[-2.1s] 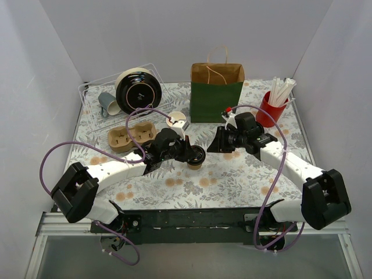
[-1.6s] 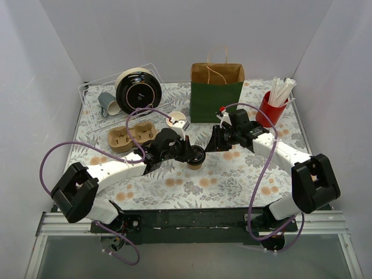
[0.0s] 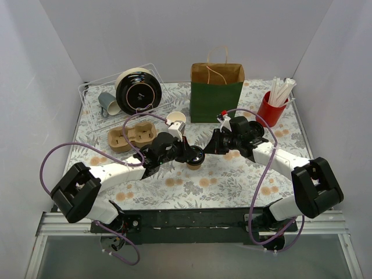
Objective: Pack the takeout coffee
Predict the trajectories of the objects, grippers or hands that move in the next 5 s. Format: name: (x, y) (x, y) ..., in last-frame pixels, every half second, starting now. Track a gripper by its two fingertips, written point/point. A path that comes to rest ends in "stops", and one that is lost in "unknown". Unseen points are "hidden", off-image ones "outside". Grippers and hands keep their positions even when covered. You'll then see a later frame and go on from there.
robot's left gripper: (195, 154)/(196, 154) (191, 150)/(199, 151) (178, 144)/(190, 143) (167, 151)/(177, 149) (172, 152)/(181, 150) (174, 154)/(181, 152) (173, 155)/(180, 153) (166, 145)/(178, 142) (171, 144)/(182, 141) (174, 152)/(185, 150) (174, 157)/(185, 155)
robot's right gripper: (203, 151)/(204, 151) (202, 148)/(207, 148) (202, 140)/(209, 139) (191, 147)/(194, 146) (190, 149)/(191, 149) (189, 150)/(190, 149) (188, 149)/(189, 149) (189, 153)/(191, 150) (192, 151)/(198, 145) (206, 169)/(211, 166) (207, 164)/(211, 162)

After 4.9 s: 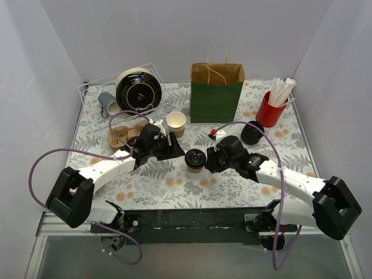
robot's right gripper: (205, 165)/(210, 163) (208, 156)/(213, 155) (201, 149)/(205, 148) (196, 139)/(201, 136) (199, 141)/(203, 139) (196, 155)/(201, 152) (195, 157)/(200, 154) stops

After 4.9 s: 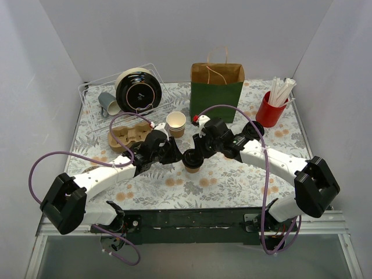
paper coffee cup with black lid: (192, 161) (192, 160) (193, 160) (194, 160) (194, 160) (194, 160) (194, 160) (195, 160) (195, 160) (206, 160) (237, 159)
robot's left gripper: (177, 157)/(182, 156) (175, 159)/(182, 157) (172, 152)/(183, 150) (175, 152)/(186, 150) (178, 157)/(188, 155) (173, 154)/(186, 152) (160, 146)/(179, 144) (148, 147)/(169, 146) stops
robot's right gripper: (195, 154)/(198, 152) (194, 154)/(197, 152) (194, 156)/(200, 152) (194, 154)/(201, 151) (195, 154)/(200, 152) (196, 154)/(201, 151) (190, 157)/(204, 147) (187, 159)/(201, 148) (188, 159)/(199, 150) (198, 159)/(211, 151) (233, 153)/(249, 153)

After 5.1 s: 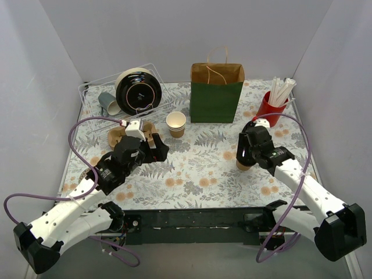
paper coffee cup with black lid: (245, 159) (257, 158) (262, 159) stops
green paper bag: (217, 93) (217, 93) (217, 93) (217, 93) (217, 93) (217, 93) (217, 93) (217, 93) (217, 93) (216, 93) (217, 106)
robot's left gripper: (148, 148)/(168, 147) (150, 148)/(170, 148) (149, 148)/(169, 148) (146, 147)/(167, 146) (141, 137)/(162, 134) (124, 135)/(139, 130) (124, 138)/(137, 134) (125, 134)/(144, 128) (128, 140)/(147, 134) (133, 132)/(151, 128) (132, 132)/(150, 128)
robot's right gripper: (240, 152)/(256, 153) (251, 150)/(270, 155) (255, 151)/(275, 156) (248, 141)/(267, 142) (228, 137)/(239, 135) (227, 140)/(238, 136) (231, 136)/(241, 133) (238, 93)/(252, 94) (236, 70)/(248, 71) (239, 77)/(244, 77) (243, 76)/(243, 76)

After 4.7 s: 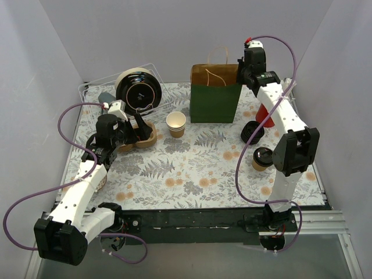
green paper bag: (216, 94) (218, 115) (217, 135) (205, 149) stops
robot's left gripper: (133, 132)/(151, 128) (130, 132)/(149, 127) (127, 132)/(146, 127) (125, 132)/(145, 127) (124, 136)/(143, 130) (122, 131)/(139, 125) (123, 137)/(138, 133) (125, 136)/(138, 133) stops
robot's right gripper: (241, 77)/(241, 77) (249, 79)/(249, 79) (236, 113)/(236, 113) (227, 128)/(227, 128) (231, 125)/(234, 127) (236, 117)/(244, 120) (243, 120)/(253, 121) stops

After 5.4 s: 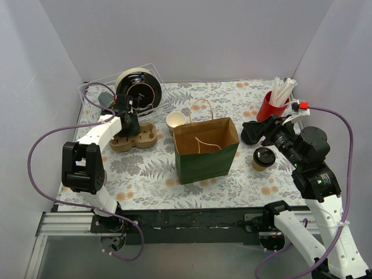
brown cardboard cup carrier: (133, 136) (132, 136) (132, 135) (132, 135) (133, 134) (133, 134) (132, 134) (131, 132) (130, 129) (130, 127) (129, 124)
robot's left gripper: (127, 136)/(136, 134) (126, 135)/(135, 133) (127, 134)/(134, 132) (126, 133)/(134, 131) (125, 133)/(135, 130) (127, 134)/(135, 132) (126, 134)/(133, 132) (125, 131)/(133, 129) (125, 126)/(131, 125) (123, 128)/(130, 126) (123, 131)/(130, 129)

